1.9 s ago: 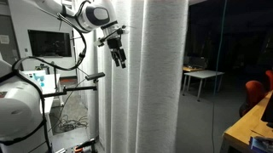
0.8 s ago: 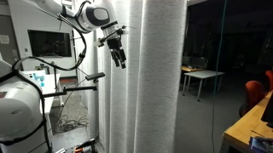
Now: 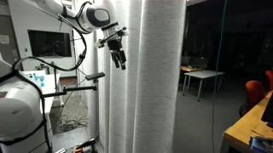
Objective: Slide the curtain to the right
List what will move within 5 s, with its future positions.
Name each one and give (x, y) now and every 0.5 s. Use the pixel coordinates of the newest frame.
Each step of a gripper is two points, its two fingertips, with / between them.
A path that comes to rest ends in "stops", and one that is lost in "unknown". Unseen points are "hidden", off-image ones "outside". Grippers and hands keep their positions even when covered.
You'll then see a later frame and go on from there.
light grey curtain: (136, 76) (136, 76) (138, 76) (139, 76) (141, 76) (141, 76) (142, 76) (149, 76) (162, 76) (178, 76) (181, 76)
gripper: (124, 69)/(118, 68) (127, 74)/(121, 72) (136, 82)/(129, 80) (147, 90)/(138, 86) (156, 88)/(147, 85) (167, 85)/(159, 83) (163, 82)/(161, 82) (168, 86)/(168, 86) (215, 97)/(215, 97) outside outside

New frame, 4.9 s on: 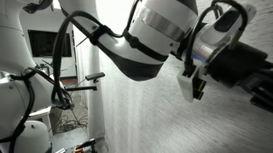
light grey curtain: (181, 76) (181, 76) (180, 76) (179, 76) (178, 76) (175, 75) (170, 74) (168, 74) (173, 74) stops
gripper: outside outside outside (227, 115)/(227, 115) (212, 111)/(211, 111) (180, 140)/(177, 135) (148, 145)/(144, 134) (130, 116)/(126, 107) (128, 88)/(122, 83) (130, 76)/(123, 72) (129, 70)/(121, 66)

